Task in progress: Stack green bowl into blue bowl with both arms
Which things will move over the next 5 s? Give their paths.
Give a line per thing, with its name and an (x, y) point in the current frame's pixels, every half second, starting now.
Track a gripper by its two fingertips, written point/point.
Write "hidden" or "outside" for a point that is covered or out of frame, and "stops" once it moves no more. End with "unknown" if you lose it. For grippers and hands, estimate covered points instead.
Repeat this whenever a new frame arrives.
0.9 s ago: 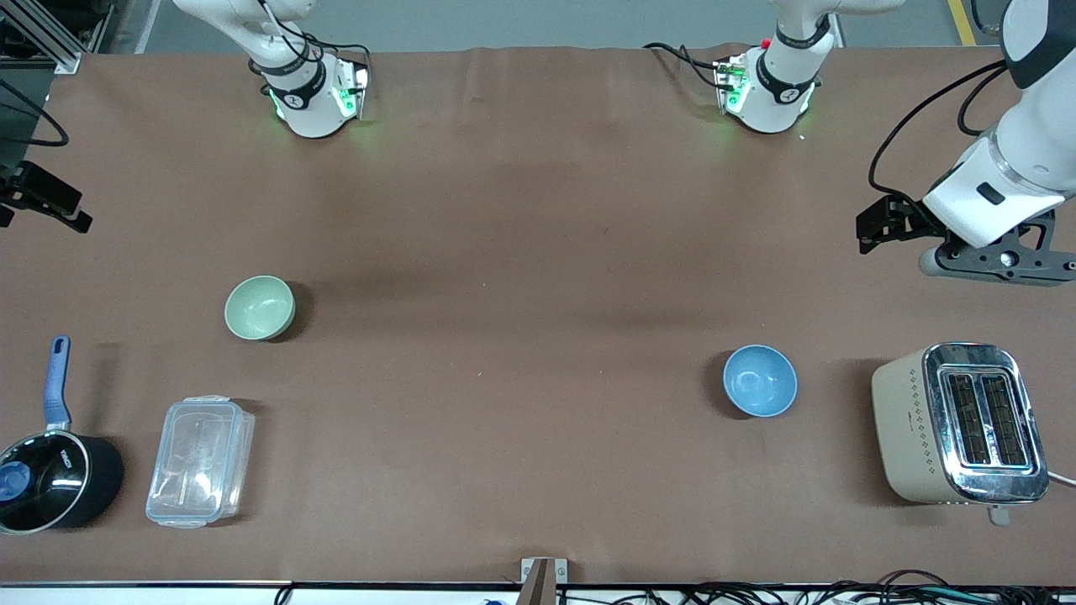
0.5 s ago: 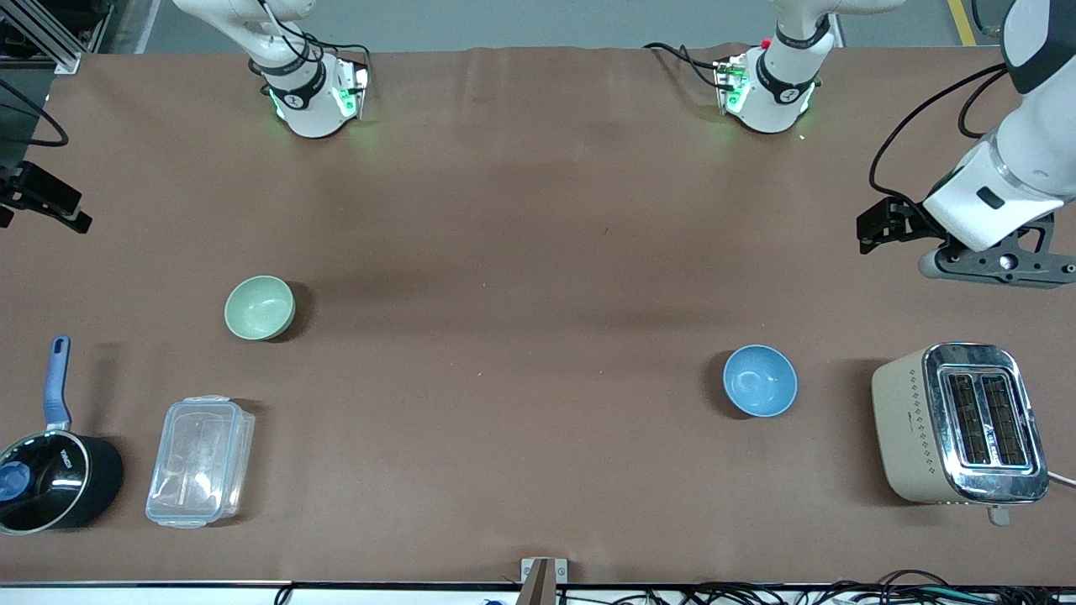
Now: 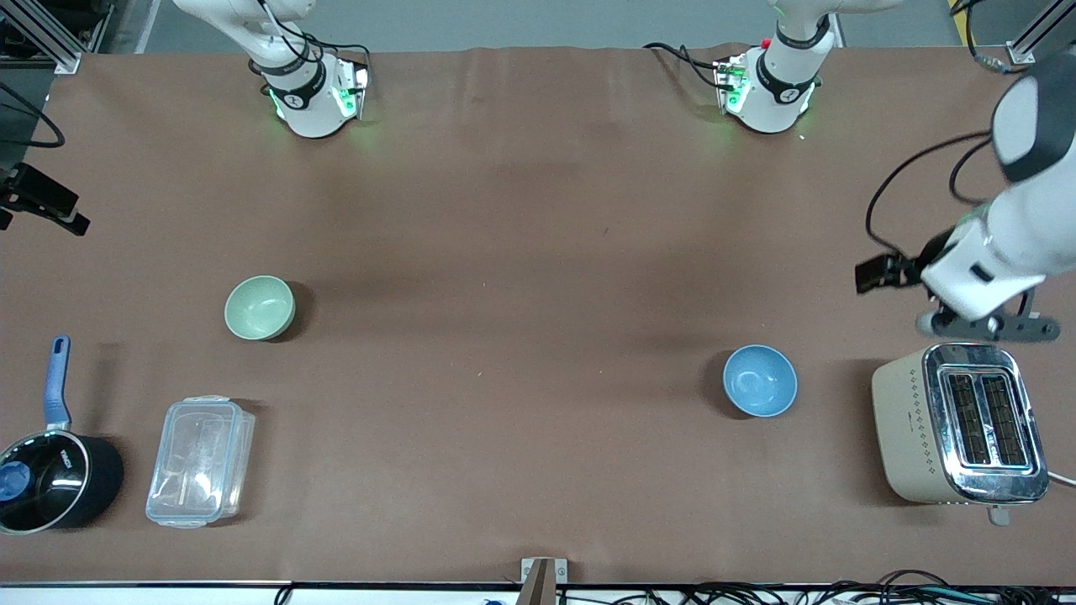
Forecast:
blue bowl: (760, 380) (760, 380) (757, 378) (745, 382) (685, 374) (570, 334) (519, 317) (515, 318) stops
green bowl: (259, 308) (259, 308) (259, 308) (259, 308) (259, 308) (259, 308) (259, 307) (261, 306) (262, 305) (284, 310) (382, 321)
robot's left gripper: (861, 288)/(926, 292) (787, 375)/(836, 378) (781, 378)/(798, 379) (786, 380)/(788, 380) (722, 380)/(724, 380) (600, 328)/(602, 328) (546, 312)/(548, 312) (536, 321)/(550, 320) (607, 348)/(662, 343) (773, 311)/(841, 303) (860, 279)/(935, 279)
robot's right gripper: (12, 224)/(85, 230) (11, 227)/(83, 232) (11, 227)/(83, 232) (14, 228)/(86, 234) (61, 272)/(121, 274) (171, 302)/(218, 304) (211, 309)/(255, 309) (209, 309)/(251, 307) (231, 307)/(241, 307) (241, 306)/(243, 306) (351, 312)/(353, 313)

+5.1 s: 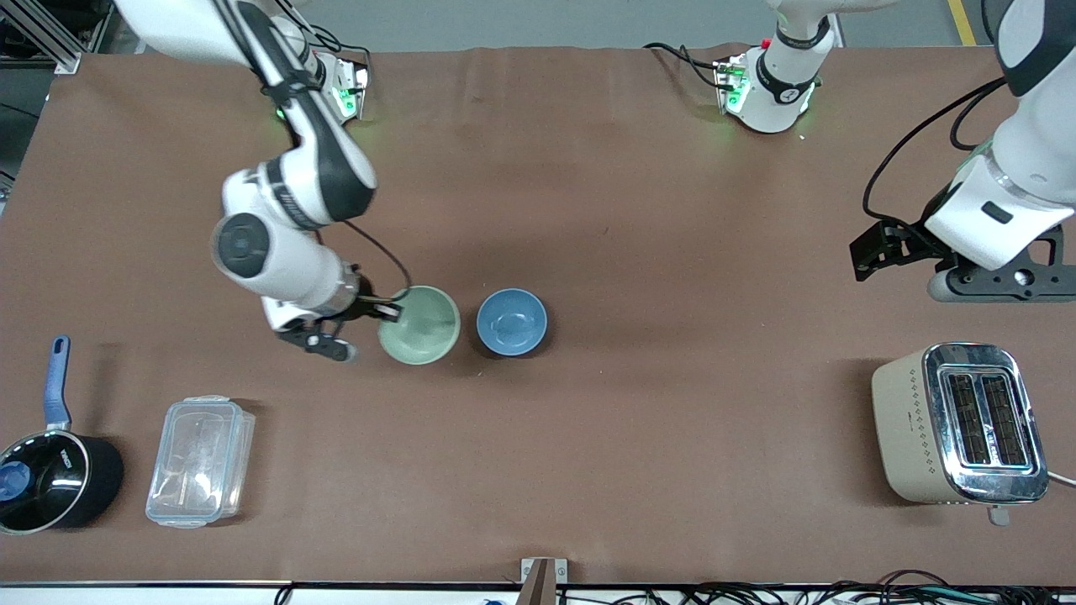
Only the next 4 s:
green bowl: (419, 324) (496, 313) (503, 316) stops
robot's left gripper: (861, 274)/(935, 274) (903, 227)/(978, 232) (894, 194)/(967, 198) stops
robot's right gripper: (385, 315)/(388, 315) (467, 302)/(469, 303) (474, 303)/(476, 304) (479, 302)/(481, 303) (465, 301)/(491, 312) (353, 305)/(401, 322) (169, 258)/(224, 274) (7, 206)/(76, 217) outside/(71, 222)

